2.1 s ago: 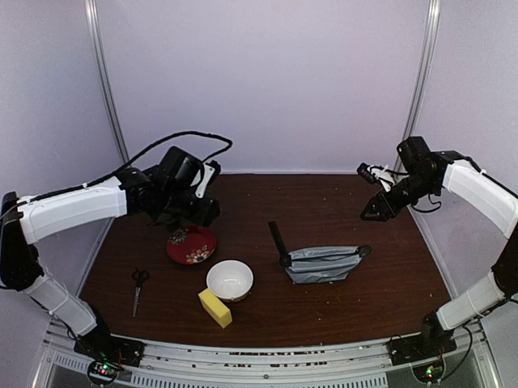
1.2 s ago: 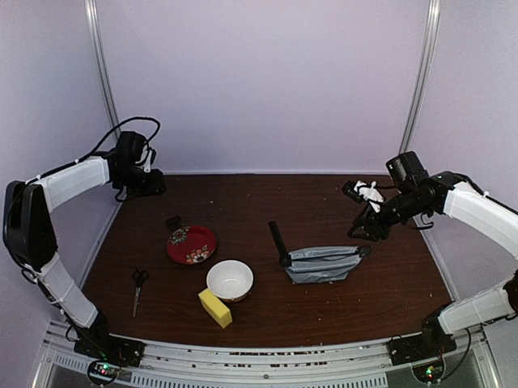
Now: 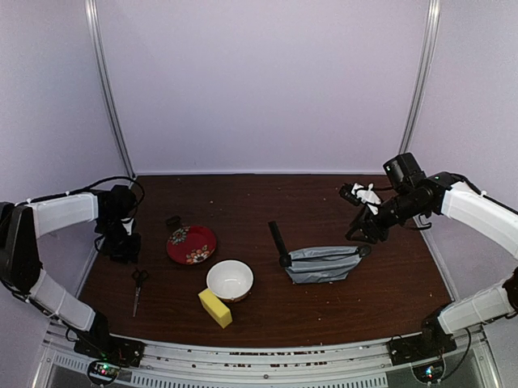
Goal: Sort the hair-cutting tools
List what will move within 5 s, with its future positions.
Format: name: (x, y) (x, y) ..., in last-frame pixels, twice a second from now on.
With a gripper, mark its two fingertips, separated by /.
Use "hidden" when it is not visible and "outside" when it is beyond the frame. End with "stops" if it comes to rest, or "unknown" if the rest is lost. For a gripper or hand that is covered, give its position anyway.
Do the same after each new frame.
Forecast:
black-handled scissors: (138, 289) (138, 289) (138, 290) (141, 282) (145, 271) (179, 220) (216, 204) (238, 195) (244, 199) (265, 228) (270, 238)
robot's left gripper: (127, 263)/(137, 262) (126, 277)/(135, 277) (127, 275)/(135, 275) (129, 277)/(134, 277) (132, 254)/(132, 254) (161, 209)/(162, 208) (208, 192)/(208, 192) (221, 190)/(221, 190) (221, 195)/(229, 190) (222, 214)/(227, 224) (242, 224)/(245, 234)
robot's right gripper: (347, 237)/(351, 226) (347, 238)/(351, 226) (347, 239)/(351, 227) (347, 240)/(351, 228) (347, 239)/(351, 228) (310, 199)/(317, 188) (261, 225)/(269, 211) (263, 223)/(267, 217) (270, 220)/(270, 220) (303, 240)/(303, 240) (307, 247)/(307, 247)

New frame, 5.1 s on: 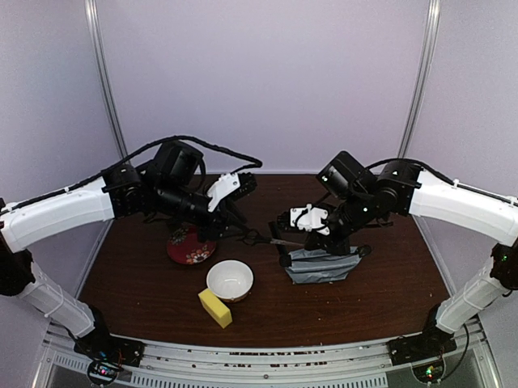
black-handled scissors: (271, 240) (272, 240) (285, 240) (306, 243) (317, 251) (321, 252) (324, 256) hidden hidden hidden hidden
robot's left gripper: (246, 224)/(248, 233) (255, 234)/(255, 235) (263, 237)/(264, 238) (298, 236)/(298, 237) (301, 243)/(301, 244) (308, 247)/(308, 248) (315, 252)/(315, 254) (313, 248)/(315, 259) (299, 222)/(306, 234) (262, 239)/(271, 245) (205, 171)/(213, 175)
robot's right gripper: (307, 248)/(307, 247) (308, 247)/(308, 246) (352, 228)/(361, 213) (360, 237)/(369, 230) (359, 243)/(366, 237) (359, 244)/(366, 237) (359, 244)/(366, 237) (358, 245)/(366, 238) (358, 245)/(366, 238) (359, 240)/(367, 232) (309, 216)/(318, 203)

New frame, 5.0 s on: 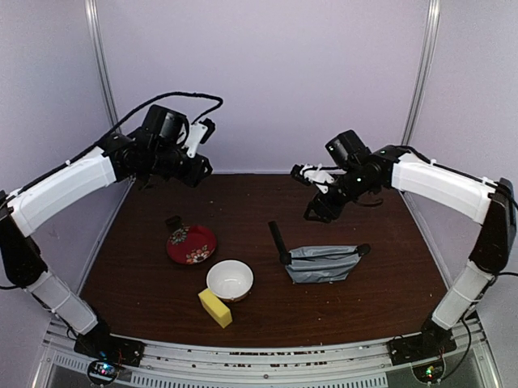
black comb: (278, 240) (278, 240) (278, 240) (278, 240) (278, 240) (278, 241) (274, 247) (275, 250) (281, 226) (338, 215) (361, 208)
robot's left gripper: (203, 168)/(212, 173) (178, 168)/(186, 171) (164, 161)/(171, 162) (165, 162)/(172, 162) (166, 162)/(173, 162) (167, 162)/(174, 163) (168, 162)/(174, 162) (167, 160)/(173, 161) (169, 161)/(175, 162) (209, 181)/(215, 184) (269, 276)/(276, 282)
robot's right gripper: (306, 217)/(316, 204) (273, 231)/(286, 222) (270, 237)/(279, 230) (262, 256)/(268, 248) (270, 237)/(284, 226) (269, 244)/(281, 236) (271, 249)/(277, 244) (275, 254)/(275, 254) (271, 234)/(272, 233) (328, 215)/(328, 215) (362, 205)/(362, 205)

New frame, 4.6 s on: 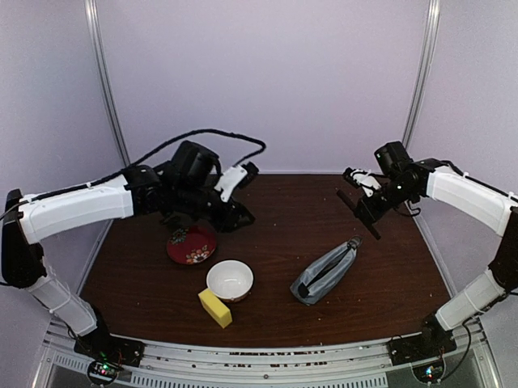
black comb: (359, 214) (362, 206) (362, 207) (350, 218) (338, 228) (315, 245) (307, 250) (307, 248) (307, 249) stops
grey zipper pouch: (325, 272) (325, 272) (326, 272) (321, 267) (316, 261) (313, 257) stops
robot's left gripper: (246, 214)/(253, 221) (278, 300)/(285, 307) (298, 299)/(304, 302) (295, 288)/(295, 289) (273, 258)/(276, 259) (265, 260)/(268, 262) (263, 252)/(266, 252) (259, 246)/(263, 246) (264, 247)/(267, 247) (268, 247)/(271, 247) (272, 248)/(273, 248)
robot's right gripper: (355, 214)/(355, 214) (360, 204)/(361, 204) (360, 206)/(360, 206) (359, 205)/(359, 205) (353, 219)/(353, 219) (320, 246)/(320, 245) (305, 252)/(305, 251) (302, 248)/(302, 247) (306, 252)/(306, 251) (307, 254)/(307, 253) (311, 253)/(311, 252)

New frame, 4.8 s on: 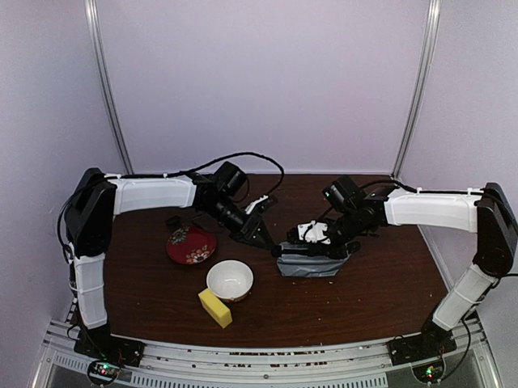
robot's left gripper: (272, 248)/(273, 248) (273, 247)/(273, 247) (273, 247)/(273, 247) (261, 243)/(262, 243) (199, 179)/(216, 191) (163, 187)/(177, 197) (167, 204)/(176, 215) (169, 215)/(177, 226) (171, 219)/(175, 226) stops
robot's right gripper: (310, 254)/(309, 253) (315, 250)/(315, 250) (317, 252)/(317, 245) (322, 235)/(323, 226) (333, 213)/(343, 186) (344, 241)/(357, 214) (340, 243)/(349, 218) (340, 245)/(348, 220) (340, 247)/(348, 222) stops

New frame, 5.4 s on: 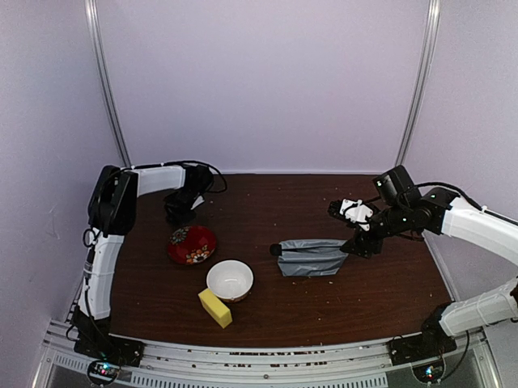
grey zipper pouch: (313, 256) (313, 256) (313, 256) (313, 256) (314, 260) (315, 267) (318, 287) stops
black clipper guard: (174, 220) (180, 212) (196, 204) (242, 204) (265, 213) (270, 229) (294, 256) (314, 277) hidden hidden hidden
robot's left gripper: (171, 218)/(175, 222) (170, 219)/(171, 220) (193, 199)/(194, 199) (259, 211)/(259, 212) (258, 217)/(258, 217) (261, 233)/(261, 233) (283, 260)/(284, 261) (313, 283)/(313, 284) (310, 284)/(310, 285) (307, 279)/(308, 289) (291, 248)/(295, 261)
robot's right gripper: (341, 249)/(349, 226) (342, 249)/(349, 226) (342, 250)/(349, 227) (340, 244)/(347, 224) (325, 251)/(329, 235) (323, 260)/(323, 259) (328, 277)/(328, 276) (325, 275)/(325, 274) (325, 274)/(325, 273) (325, 271)/(325, 269) (325, 272)/(326, 267)

